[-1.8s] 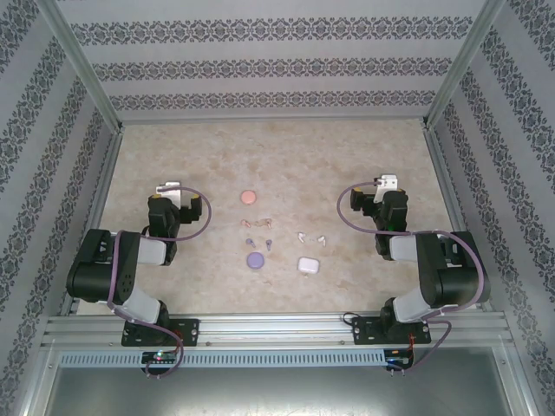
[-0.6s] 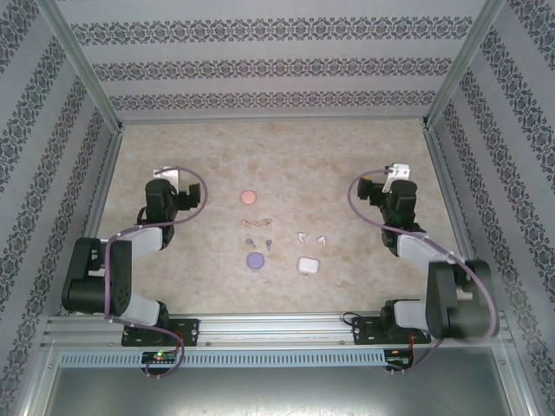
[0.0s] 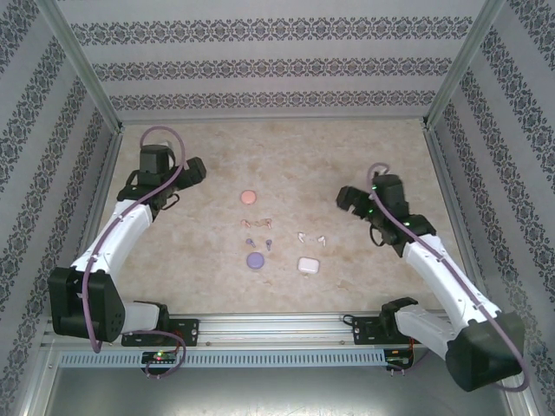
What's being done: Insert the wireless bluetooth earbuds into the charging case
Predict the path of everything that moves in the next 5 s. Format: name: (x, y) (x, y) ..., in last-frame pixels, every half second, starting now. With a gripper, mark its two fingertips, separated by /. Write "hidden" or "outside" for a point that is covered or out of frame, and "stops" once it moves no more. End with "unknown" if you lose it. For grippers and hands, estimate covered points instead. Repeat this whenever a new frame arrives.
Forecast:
white charging case: (308, 265) (308, 265) (308, 265) (308, 265) (308, 262) (307, 251) (302, 221) (290, 193) (284, 190) stops
robot's left gripper: (170, 177)/(198, 167) (192, 196)/(217, 182) (196, 200)/(223, 187) (197, 200)/(223, 187) (197, 200)/(223, 188) (198, 203)/(223, 189) (216, 199)/(236, 189) (254, 198)/(269, 196) (276, 191)/(287, 191) (280, 189)/(288, 190) (285, 189)/(286, 189)
robot's right gripper: (345, 194)/(373, 205) (308, 248)/(337, 252) (299, 253)/(326, 258) (296, 258)/(321, 262) (298, 260)/(319, 264) (300, 259)/(317, 263) (305, 207)/(317, 218) (286, 181)/(295, 195) stops

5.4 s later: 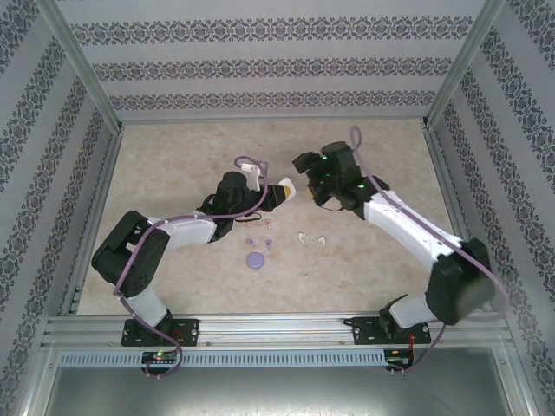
white charging case: (286, 188) (283, 181) (286, 185) (284, 182) (285, 178) (286, 177) (287, 176) (288, 175) (291, 175) (295, 175) (300, 176)
robot's left gripper: (285, 190)/(287, 190) (283, 180)/(285, 181) (285, 187)/(286, 187) (282, 183)/(284, 184) (282, 181)/(283, 182) (284, 179)/(285, 180) (286, 179)/(287, 180) (287, 177)/(288, 178) (287, 175)/(288, 176) (276, 174)/(289, 181) (270, 171)/(283, 182)
robot's right gripper: (297, 166)/(308, 187) (310, 182)/(325, 185) (293, 185)/(306, 184) (297, 180)/(307, 180) (305, 187)/(313, 187) (297, 181)/(302, 182) (294, 180)/(298, 181) (294, 177)/(296, 177) (295, 177)/(295, 177) (304, 177)/(304, 177) (309, 179)/(310, 179)

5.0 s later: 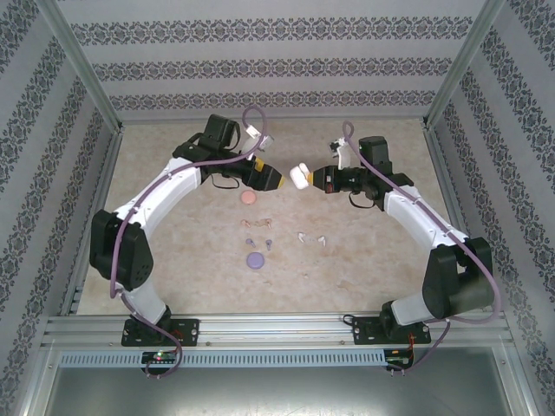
white charging case: (300, 176) (295, 188) (291, 190) (289, 190) (288, 189) (271, 179) (253, 166) (247, 160) stops
robot's left gripper: (270, 171)/(283, 181) (276, 182)/(284, 190) (281, 187)/(286, 193) (285, 191)/(289, 196) (287, 194)/(287, 195) (267, 175)/(269, 177) (251, 173)/(254, 175) (246, 163)/(250, 166) stops
robot's right gripper: (309, 178)/(310, 178) (300, 191)/(300, 191) (298, 190)/(298, 190) (296, 190)/(296, 190) (294, 190)/(299, 189) (308, 203)/(324, 204) (301, 228)/(320, 230) (292, 230)/(309, 231) (292, 233)/(307, 234) stops

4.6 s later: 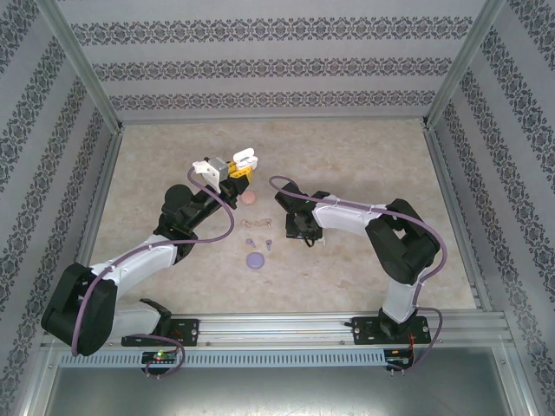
white charging case: (245, 160) (245, 160) (246, 161) (250, 164) (266, 167) (283, 170) (284, 168) stops
robot's left gripper: (246, 164)/(249, 167) (246, 164)/(249, 167) (246, 165)/(250, 168) (249, 167)/(253, 170) (261, 174)/(264, 178) (281, 173)/(284, 177) (286, 168)/(289, 173) stops
robot's right gripper: (295, 233)/(307, 234) (297, 234)/(307, 235) (300, 234)/(306, 235) (297, 217)/(302, 218) (304, 167)/(309, 169) (300, 149)/(304, 149) (291, 155)/(296, 155) (288, 157)/(292, 157) (282, 159)/(286, 159) stops

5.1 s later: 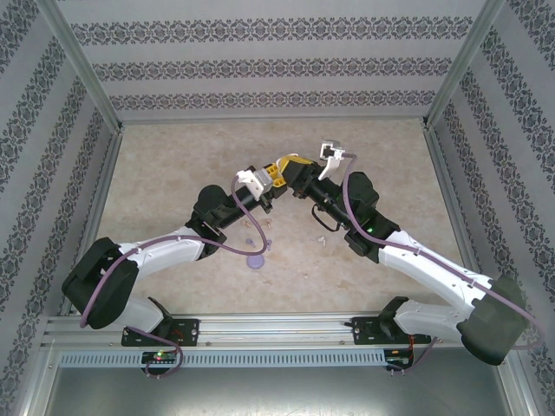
robot's right gripper: (284, 160)/(288, 159) (284, 161)/(288, 161) (284, 165)/(288, 164) (282, 164)/(291, 163) (277, 161)/(292, 160) (279, 156)/(300, 157) (293, 161)/(313, 162) (313, 176)/(314, 177) (302, 181)/(302, 181) (293, 177)/(293, 177) (292, 174)/(292, 174)

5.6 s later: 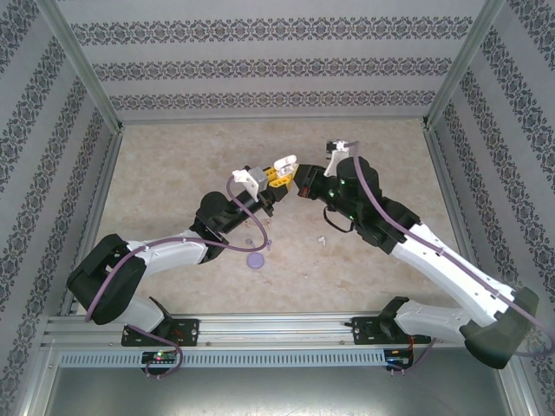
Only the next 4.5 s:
white charging case: (286, 167) (275, 177) (270, 180) stops
white earbud: (282, 172) (270, 182) (265, 185) stops
robot's left gripper: (286, 171)/(290, 175) (275, 180)/(279, 184) (266, 185)/(270, 189) stops
robot's right gripper: (296, 169)/(296, 169) (315, 206)/(334, 211) (313, 239)/(335, 236) (315, 238)/(332, 235) (315, 240)/(328, 237) (317, 238)/(327, 236) (317, 238)/(327, 237) (317, 239)/(326, 237) (318, 239)/(325, 238) (321, 223)/(326, 222)

